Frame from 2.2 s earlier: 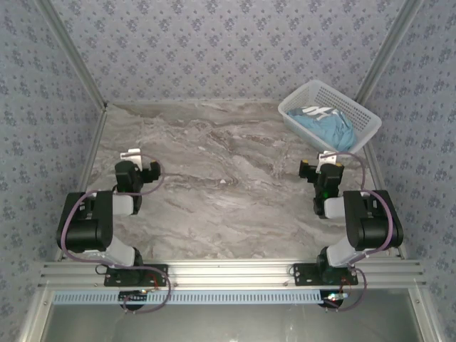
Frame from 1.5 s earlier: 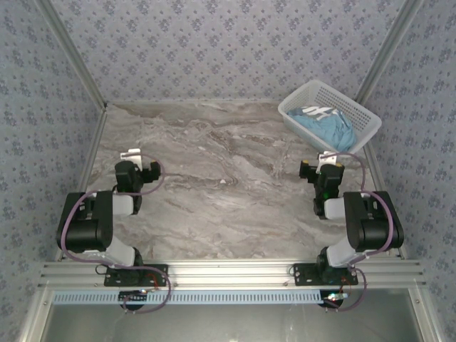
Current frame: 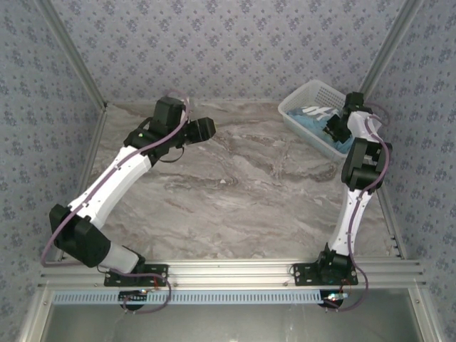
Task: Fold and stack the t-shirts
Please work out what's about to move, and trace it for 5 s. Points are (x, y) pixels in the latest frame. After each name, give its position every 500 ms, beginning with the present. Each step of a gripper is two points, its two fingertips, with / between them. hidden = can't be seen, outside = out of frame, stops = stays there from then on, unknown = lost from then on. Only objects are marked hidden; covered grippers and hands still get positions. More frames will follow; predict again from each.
light blue t-shirt: (324, 128) (324, 93) (304, 89) (253, 133) (202, 177) (202, 177) (202, 177) (210, 158) (215, 145) (211, 151) (205, 166)
robot's left gripper: (196, 131)/(212, 127) (194, 133)/(209, 129) (182, 134)/(199, 130) (145, 150)/(164, 143) (161, 187)/(181, 181) (184, 174)/(204, 173) (186, 166)/(186, 166) (151, 132)/(151, 132) (132, 126)/(132, 126) (129, 109)/(129, 109) (142, 118)/(153, 109)
robot's right gripper: (327, 133)/(330, 136) (337, 73)/(338, 73) (303, 11)/(303, 12) (190, 130)/(203, 129) (236, 168)/(250, 172) (240, 178)/(251, 183) (246, 170)/(247, 170) (266, 116)/(266, 116) (300, 95)/(300, 95) (323, 81)/(323, 81) (278, 106)/(288, 112)

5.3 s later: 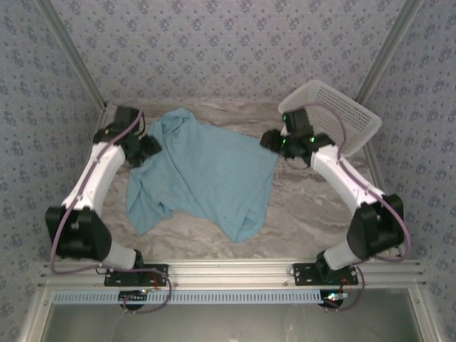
light blue t-shirt: (202, 175) (202, 175) (202, 175) (201, 173) (201, 171) (203, 169) (212, 164) (219, 160) stops
robot's left gripper: (144, 158)/(156, 150) (147, 201)/(159, 193) (148, 203)/(159, 195) (147, 202)/(158, 194) (146, 202)/(157, 194) (144, 201)/(155, 193) (143, 207)/(155, 199) (154, 224)/(166, 217) (163, 221)/(168, 219) (164, 221)/(167, 219) (165, 217)/(167, 215)
robot's right gripper: (264, 142)/(274, 147) (241, 203)/(250, 210) (242, 206)/(244, 208) (257, 174)/(257, 174) (271, 153)/(272, 154) (273, 147)/(273, 147) (286, 127)/(286, 127) (288, 132)/(296, 139) (303, 174)/(308, 180) (298, 172)/(302, 178) (296, 173)/(301, 180)

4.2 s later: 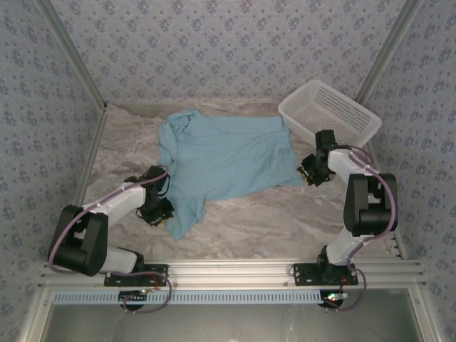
light blue t-shirt: (219, 160) (219, 160) (219, 160) (218, 159) (219, 159) (224, 163) (228, 162) stops
robot's left gripper: (163, 221)/(167, 219) (164, 218)/(167, 216) (165, 215)/(168, 214) (165, 212)/(167, 210) (161, 200)/(161, 200) (155, 192)/(155, 192) (157, 175)/(157, 175) (164, 160)/(173, 154) (150, 185)/(159, 180) (156, 192)/(159, 191) (152, 191)/(152, 191)
robot's right gripper: (301, 174)/(305, 179) (297, 172)/(301, 178) (297, 175)/(300, 179) (300, 171)/(300, 172) (304, 158)/(304, 158) (305, 200)/(306, 200) (312, 191)/(312, 191) (311, 185)/(311, 185) (309, 184)/(309, 185) stops

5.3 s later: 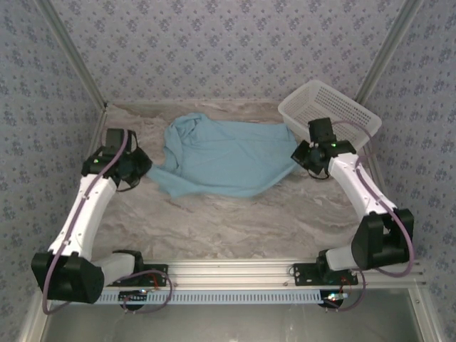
light blue t-shirt: (222, 155) (209, 136) (187, 168) (186, 127) (197, 101) (198, 142) (204, 154) (211, 157) stops
robot's left gripper: (146, 167)/(146, 167) (90, 112)/(90, 112) (85, 49)/(85, 49) (89, 31)/(89, 31) (90, 75)/(90, 75) (156, 218)/(156, 218) (156, 215)/(156, 215) (158, 218)/(158, 218) (150, 231)/(150, 231) (162, 223)/(170, 219) (182, 230)/(191, 229)
robot's right gripper: (299, 160)/(299, 160) (310, 119)/(310, 120) (302, 92)/(302, 92) (282, 61)/(282, 61) (296, 58)/(296, 58) (279, 162)/(280, 162) (292, 175)/(292, 175) (303, 175)/(304, 175) (297, 184)/(298, 185) (299, 189)/(299, 189) (299, 191)/(299, 191)

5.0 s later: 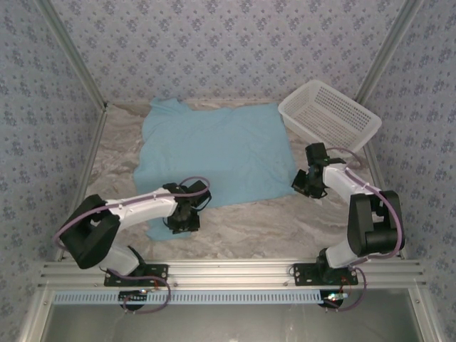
light blue t-shirt: (210, 160) (211, 161) (212, 162) (212, 162) (212, 165) (214, 166) (217, 166) (219, 167) (219, 165) stops
robot's left gripper: (182, 230)/(191, 229) (200, 227)/(200, 227) (182, 232)/(194, 226) (172, 251)/(179, 237) (163, 237)/(163, 237) (150, 236)/(150, 236) (164, 194)/(164, 194) (160, 169)/(160, 169) (156, 163)/(156, 163) (155, 157)/(155, 157) (155, 151)/(155, 151)
robot's right gripper: (299, 191)/(299, 191) (302, 190)/(302, 190) (305, 190)/(305, 190) (303, 190)/(304, 190) (303, 197)/(304, 197) (302, 221)/(302, 221) (299, 221)/(299, 221) (298, 197)/(299, 198) (299, 187)/(299, 187) (299, 181)/(299, 181) (299, 175)/(299, 175)

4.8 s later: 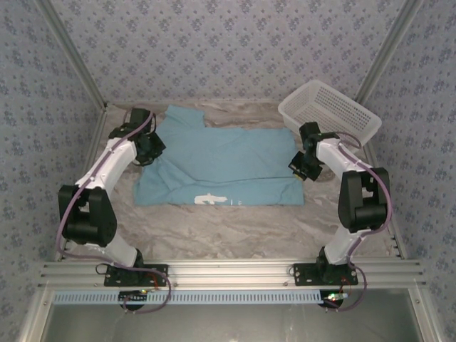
light blue t-shirt: (218, 162) (218, 161) (218, 160) (218, 160) (218, 160) (218, 161) (218, 168) (218, 175) stops
robot's left gripper: (156, 153)/(156, 153) (155, 149)/(155, 149) (140, 161)/(151, 153) (139, 207)/(147, 198) (139, 206)/(146, 199) (138, 199)/(138, 199) (130, 202)/(130, 202) (125, 215)/(135, 206) (163, 209)/(170, 200) (174, 205)/(174, 205) (185, 180)/(185, 180)
robot's right gripper: (299, 176)/(299, 177) (298, 173)/(298, 173) (295, 163)/(306, 170) (296, 198)/(306, 207) (296, 196)/(303, 204) (299, 198)/(300, 198) (307, 200)/(308, 201) (307, 203)/(316, 211) (271, 180)/(279, 187) (268, 181)/(276, 186) (272, 182)/(278, 186)

